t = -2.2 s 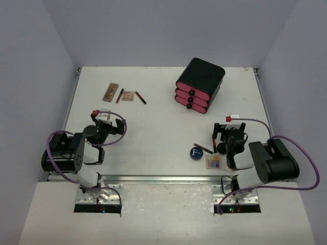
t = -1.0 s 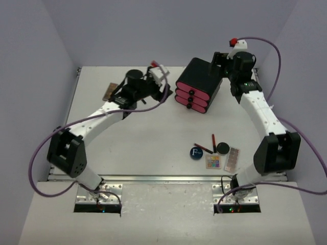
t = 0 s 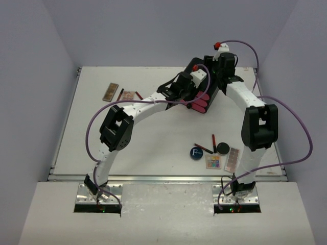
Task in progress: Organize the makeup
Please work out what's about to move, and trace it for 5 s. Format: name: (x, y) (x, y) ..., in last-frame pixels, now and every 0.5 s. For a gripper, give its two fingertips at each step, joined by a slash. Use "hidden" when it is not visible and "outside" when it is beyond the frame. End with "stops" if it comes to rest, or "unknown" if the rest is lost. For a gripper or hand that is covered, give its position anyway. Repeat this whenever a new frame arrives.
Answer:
pink top drawer: (196, 86) (194, 90) (190, 95) (187, 99) stops
robot's left gripper: (190, 90)/(194, 95) (186, 96)/(189, 99) (176, 104)/(182, 110) (167, 92)/(180, 104) (123, 76)/(132, 79) (123, 94)/(127, 96) (119, 93)/(123, 94) (117, 94)/(120, 94) (119, 97)/(119, 97) (121, 91)/(122, 91) (170, 74)/(171, 75)
robot's right gripper: (201, 69)/(211, 68) (201, 69)/(211, 68) (200, 71)/(212, 70) (198, 74)/(212, 73) (198, 74)/(212, 73) (196, 76)/(210, 73) (195, 77)/(209, 74) (194, 77)/(208, 74) (194, 77)/(208, 74) (194, 79)/(208, 76) (212, 75)/(227, 76)

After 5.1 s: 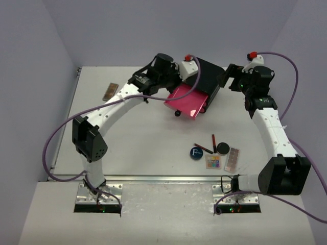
robot's left gripper: (180, 81)/(180, 81) (184, 95)/(184, 96) (189, 88)/(189, 100) (171, 60)/(179, 69) (140, 85)/(148, 86) (140, 91)/(148, 92) (145, 94)/(146, 94) (148, 70)/(149, 71) (189, 85)/(190, 86) (191, 93)/(191, 94) (191, 91)/(191, 102)
robot's right gripper: (218, 76)/(233, 79) (219, 79)/(234, 81) (217, 80)/(231, 82) (216, 83)/(230, 85) (215, 84)/(230, 86) (215, 87)/(230, 89) (215, 87)/(230, 89) (214, 86)/(229, 88) (216, 89)/(231, 91) (215, 95)/(230, 97) (217, 103)/(232, 107)

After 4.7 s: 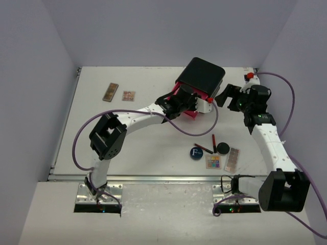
red lip gloss tube: (214, 143) (214, 143) (214, 143) (214, 143) (214, 143) (214, 143) (215, 143) (211, 128) (204, 99) (191, 86) (181, 98)
robot's left gripper: (192, 96)/(192, 97) (190, 90)/(190, 100) (156, 57)/(167, 70) (96, 97)/(111, 102) (98, 104)/(113, 109) (99, 103)/(113, 107) (98, 101)/(113, 106) (97, 101)/(112, 105) (98, 106)/(113, 110) stops
robot's right gripper: (216, 98)/(232, 101) (215, 109)/(230, 112) (212, 117)/(226, 120) (203, 127)/(215, 129) (203, 133)/(216, 134) (206, 136)/(217, 137) (213, 138)/(214, 138) (218, 119)/(218, 119) (219, 85)/(219, 85) (188, 77)/(188, 77) (175, 93)/(177, 91)

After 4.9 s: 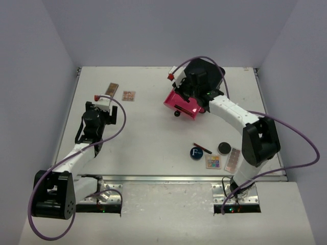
red lip gloss tube: (181, 95) (181, 105) stops
red lip gloss tube: (202, 149) (202, 149) (202, 149) (202, 149) (202, 149) (202, 149) (203, 148) (202, 141) (191, 132) hidden (184, 105)
colorful square eyeshadow palette: (213, 162) (213, 162) (213, 162) (213, 162) (213, 162) (213, 162) (210, 168) (208, 172) stops
robot's left gripper: (98, 107)/(113, 111) (98, 108)/(113, 111) (97, 108)/(113, 111) (97, 106)/(112, 110) (96, 105)/(112, 109) (96, 105)/(112, 109) (95, 105)/(111, 109) (95, 106)/(111, 109) (95, 106)/(110, 109) (95, 107)/(111, 110) (103, 101)/(117, 106)
robot's right gripper: (177, 90)/(177, 90) (177, 96)/(184, 87) (185, 94)/(195, 85) (196, 142)/(206, 136) (207, 145)/(214, 141) (203, 152)/(209, 147) (201, 147)/(201, 147) (201, 140)/(201, 140) (189, 131)/(189, 131) (179, 81)/(180, 81) (178, 93)/(186, 85)

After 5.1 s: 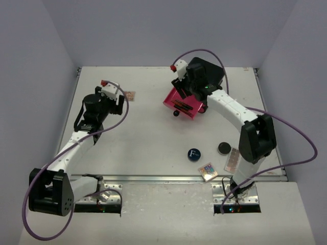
pink top drawer: (185, 101) (185, 101) (185, 101) (185, 100) (186, 98) (192, 91) (195, 86) stops
robot's left gripper: (112, 95)/(124, 101) (164, 115)/(170, 125) (170, 112)/(177, 120) (173, 111)/(178, 117) (175, 112)/(178, 115) (181, 102)/(183, 105) (189, 91)/(192, 94) (186, 91)/(193, 97) (183, 97)/(190, 102) (186, 94)/(192, 99) (187, 98)/(190, 100)
robot's right gripper: (181, 90)/(191, 83) (206, 62)/(218, 61) (203, 71)/(214, 70) (204, 72)/(216, 71) (205, 72)/(216, 71) (203, 73)/(214, 71) (202, 74)/(212, 72) stops

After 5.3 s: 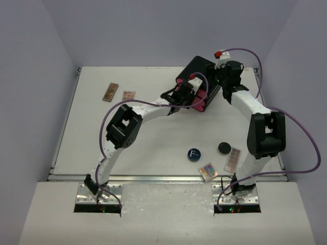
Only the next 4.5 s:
pink middle drawer: (193, 94) (186, 102) (185, 104) stops
long brown eyeshadow palette: (110, 92) (110, 92) hidden (110, 92) (110, 92) (110, 92) (108, 92) (111, 94) (138, 98) (168, 102)
robot's left gripper: (187, 98)/(190, 101) (174, 111)/(177, 114) (167, 107)/(178, 116) (126, 77)/(142, 82) (104, 87)/(118, 89) (105, 92)/(118, 93) (104, 92)/(112, 93) (108, 94)/(115, 95) (130, 80)/(137, 83) (172, 99)/(177, 105)
robot's right gripper: (202, 76)/(212, 74) (202, 76)/(212, 74) (203, 81)/(215, 79) (206, 87)/(219, 86) (205, 96)/(218, 94) (205, 97)/(218, 96) (205, 100)/(218, 98) stops

